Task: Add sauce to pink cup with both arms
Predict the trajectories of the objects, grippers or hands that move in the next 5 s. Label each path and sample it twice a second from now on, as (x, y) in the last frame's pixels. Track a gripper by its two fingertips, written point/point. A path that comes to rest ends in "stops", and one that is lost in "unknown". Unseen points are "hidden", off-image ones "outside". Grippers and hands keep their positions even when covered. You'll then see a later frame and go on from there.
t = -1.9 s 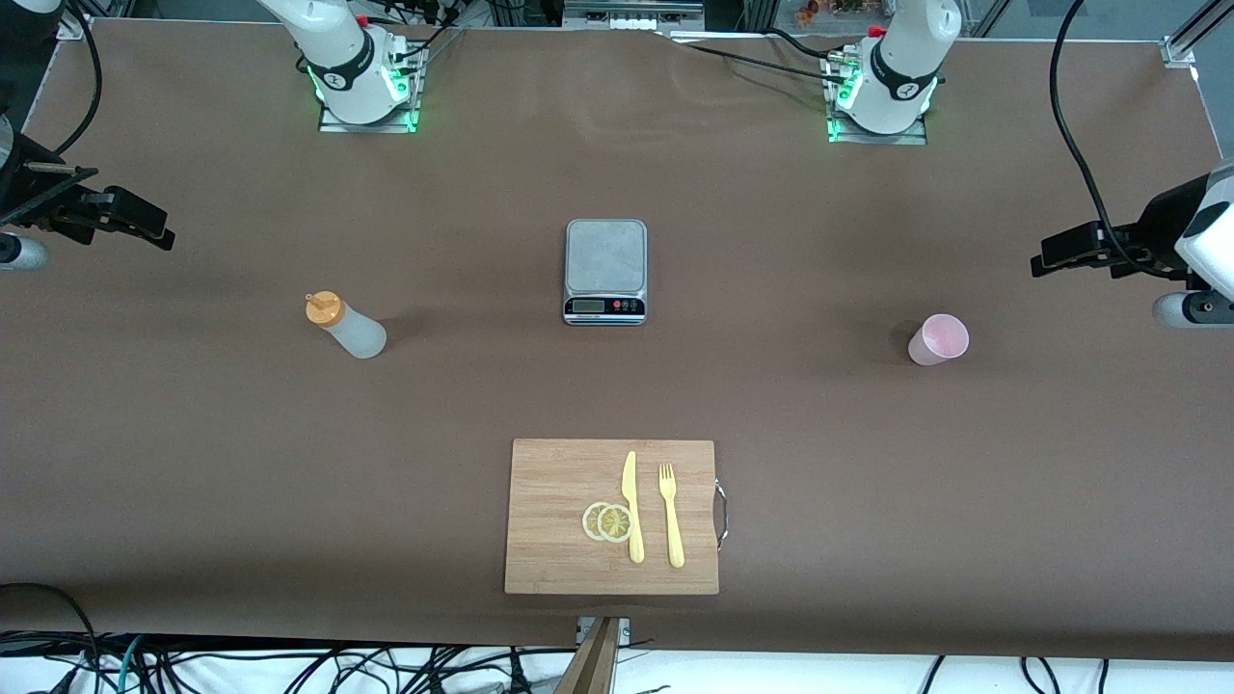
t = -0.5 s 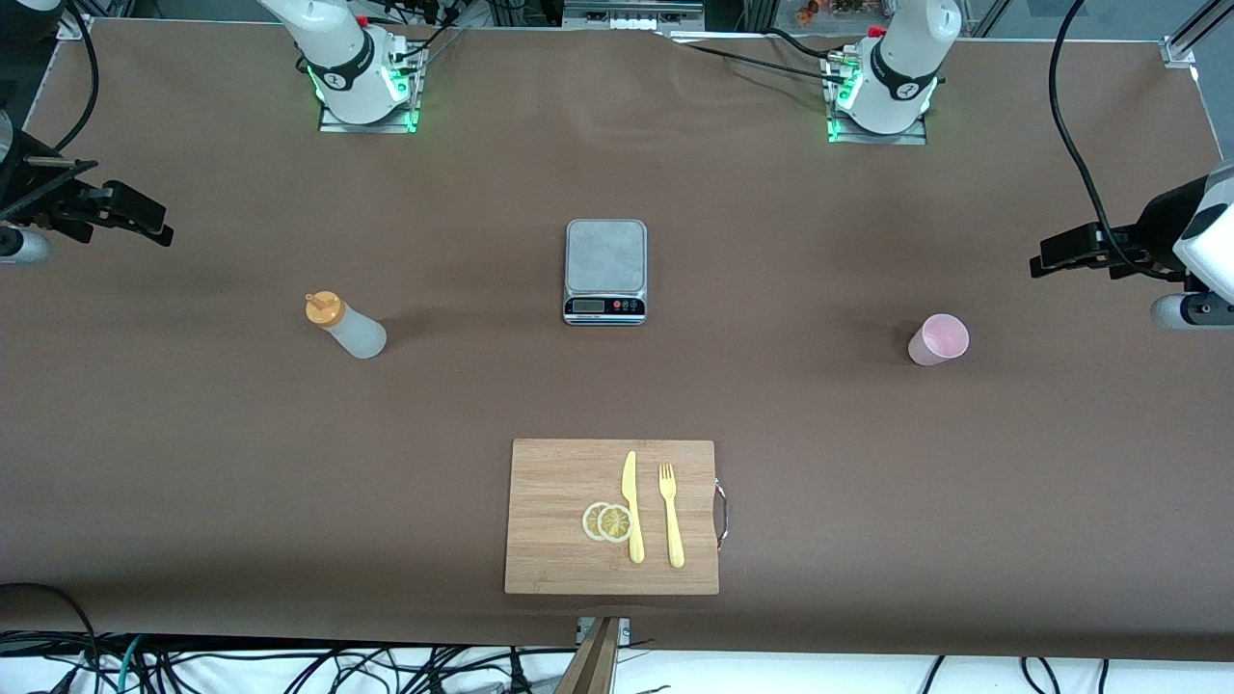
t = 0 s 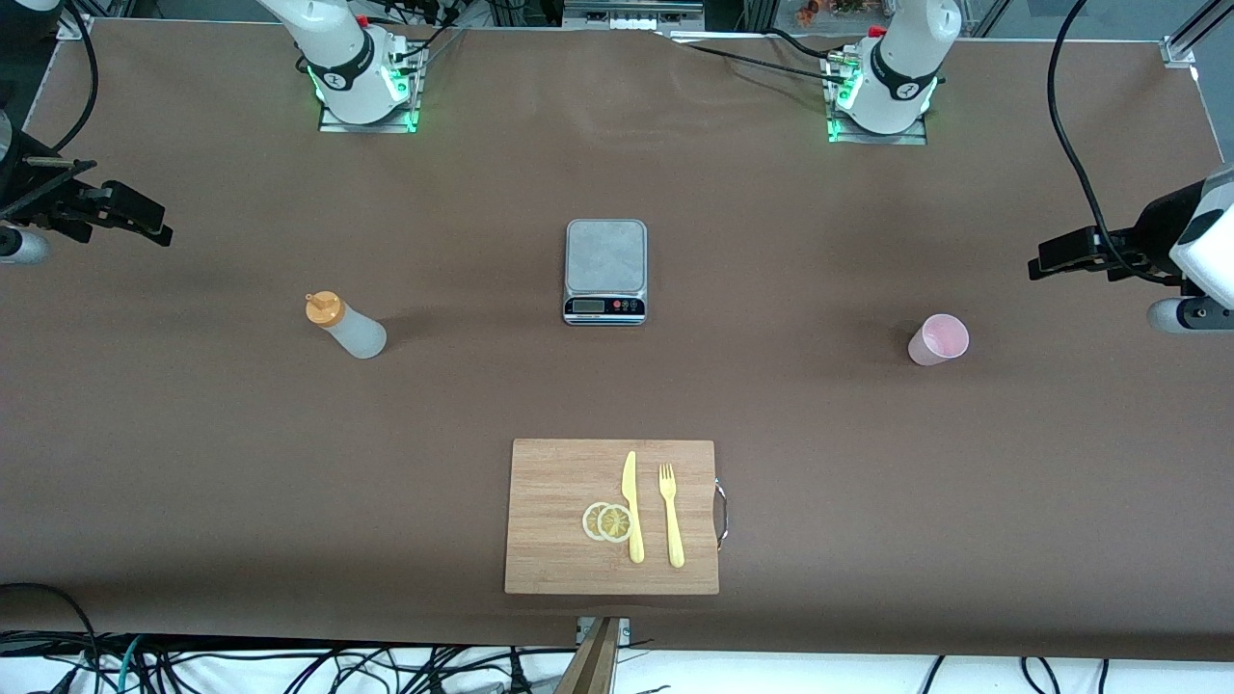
pink cup: (937, 339) (937, 339) (937, 339) (937, 339) (937, 339) (937, 339) (937, 339) (939, 342) (913, 346) (824, 339) (726, 297)
robot's left gripper: (1033, 271)/(1105, 271) (1047, 285)/(1116, 282) (1032, 316)/(1097, 313) (982, 343)/(1039, 344) (960, 344)/(1013, 346) (952, 343)/(1002, 346) (953, 342)/(986, 344) (965, 344)/(970, 344) (944, 350)/(946, 350) (844, 342)/(845, 342) (740, 295)/(742, 295)

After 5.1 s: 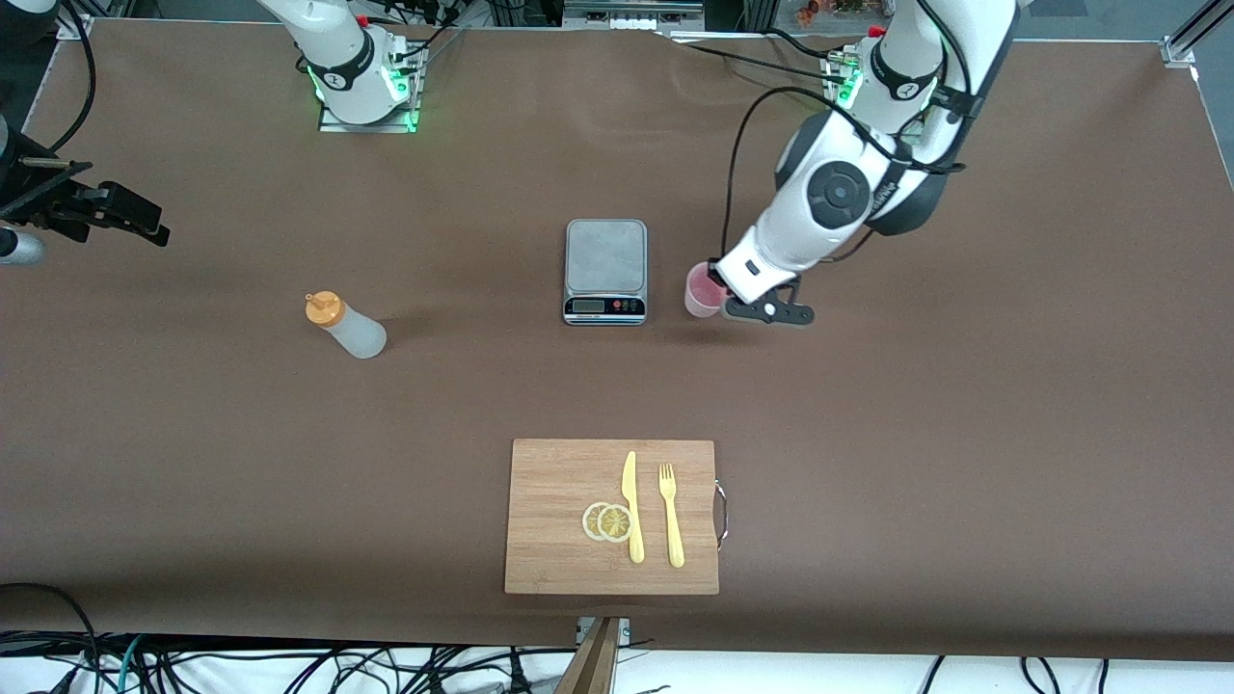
pink cup: (708, 289) (650, 260) (617, 249) (604, 247) stops
robot's left gripper: (727, 287)/(729, 287) (670, 252)/(672, 252) (636, 240)/(637, 240) (622, 238)/(626, 238) (609, 244)/(643, 241) (618, 256)/(672, 248) (739, 290)/(802, 289) (936, 300)/(1003, 301) (1053, 274)/(1122, 279) (1035, 272)/(1105, 281) (1032, 274)/(1102, 282)
robot's right gripper: (88, 235)/(162, 240) (88, 235)/(162, 240) (88, 235)/(162, 240) (88, 235)/(162, 240) (88, 236)/(162, 239) (100, 238)/(172, 241) (119, 244)/(189, 232) (149, 279)/(194, 238) (209, 311)/(227, 258) (266, 334)/(269, 281) (306, 343)/(307, 292)

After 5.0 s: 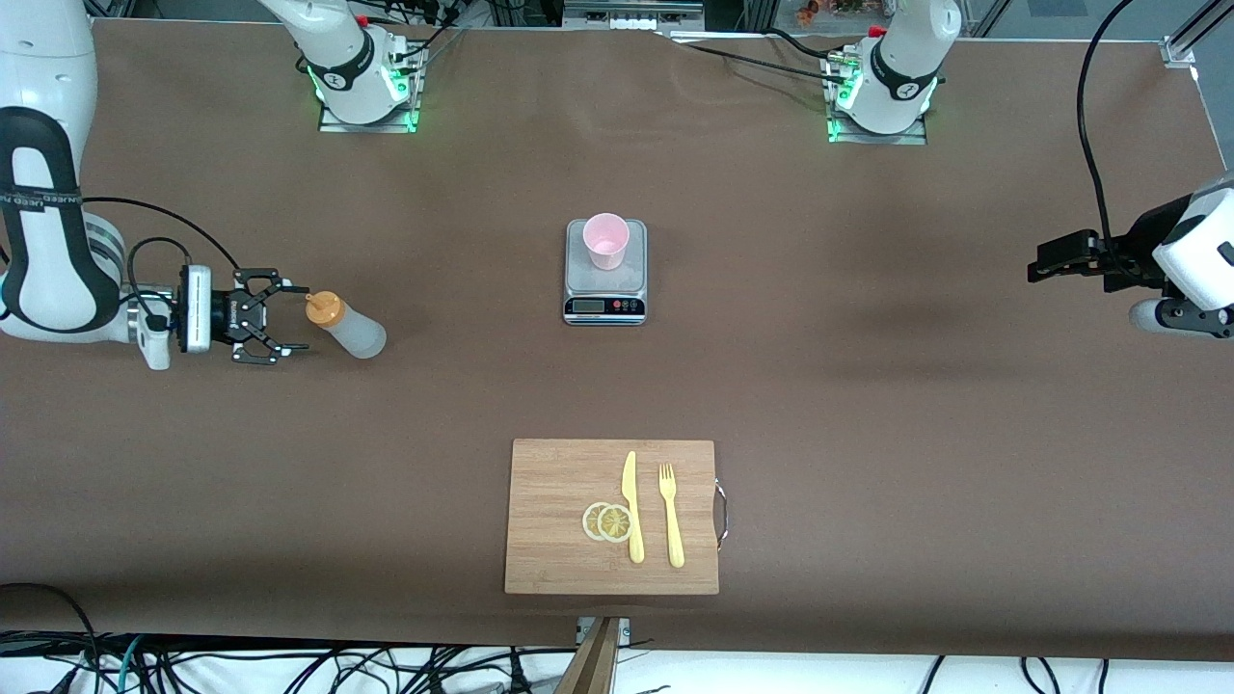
sauce bottle with orange cap: (347, 326) (347, 326) (350, 324) (359, 318) (385, 298) (438, 274) (466, 247) (500, 224) (519, 216) (527, 208) (527, 208)
robot's right gripper: (307, 344)/(308, 292) (340, 344)/(339, 295) (356, 334)/(354, 304) (370, 328)/(367, 307) (402, 305)/(397, 285) (448, 287)/(445, 267) (472, 259)/(474, 239) (507, 237)/(511, 219) (523, 230)/(528, 214) stops

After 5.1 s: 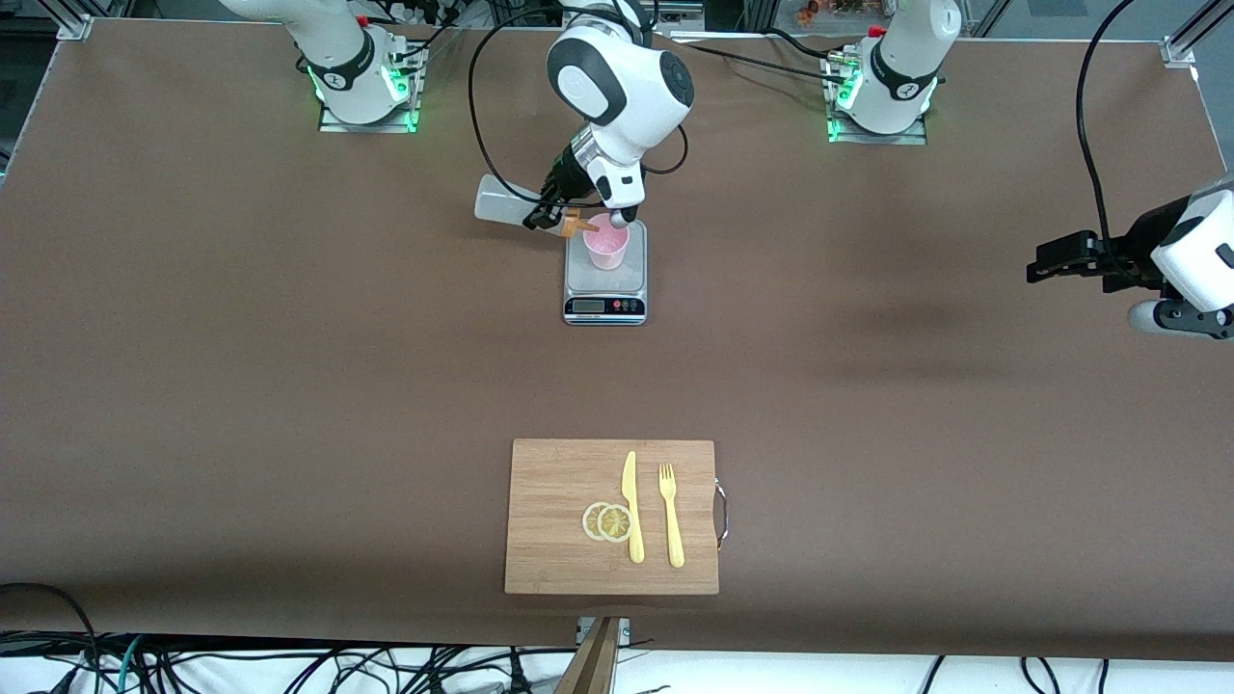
sauce bottle with orange cap: (526, 208) (526, 208) (529, 201) (528, 213) (505, 232) (473, 246) (430, 268) (403, 286) (390, 304) (382, 308) (374, 312)
robot's right gripper: (527, 226)/(532, 212) (527, 226)/(532, 212) (530, 217)/(536, 203) (533, 232)/(540, 218) (511, 247)/(518, 230) (473, 267)/(478, 247) (430, 280)/(431, 260) (412, 294)/(410, 275) (404, 316)/(399, 298) (397, 330)/(386, 295) (344, 338)/(327, 286)

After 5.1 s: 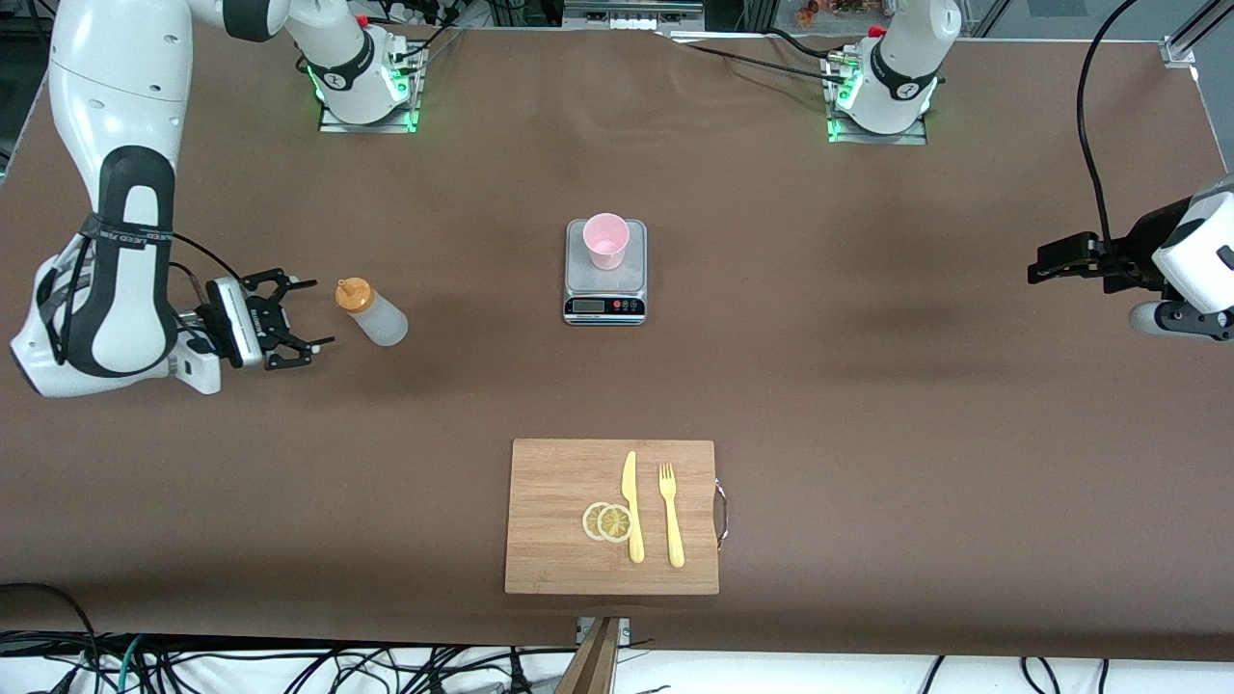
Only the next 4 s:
robot's right gripper: (332, 336)/(316, 284) (282, 341)/(274, 284) (225, 328)/(241, 271) (172, 288)/(220, 241) (157, 251)/(225, 232) (133, 220)/(206, 219) (92, 244)/(168, 247) stops

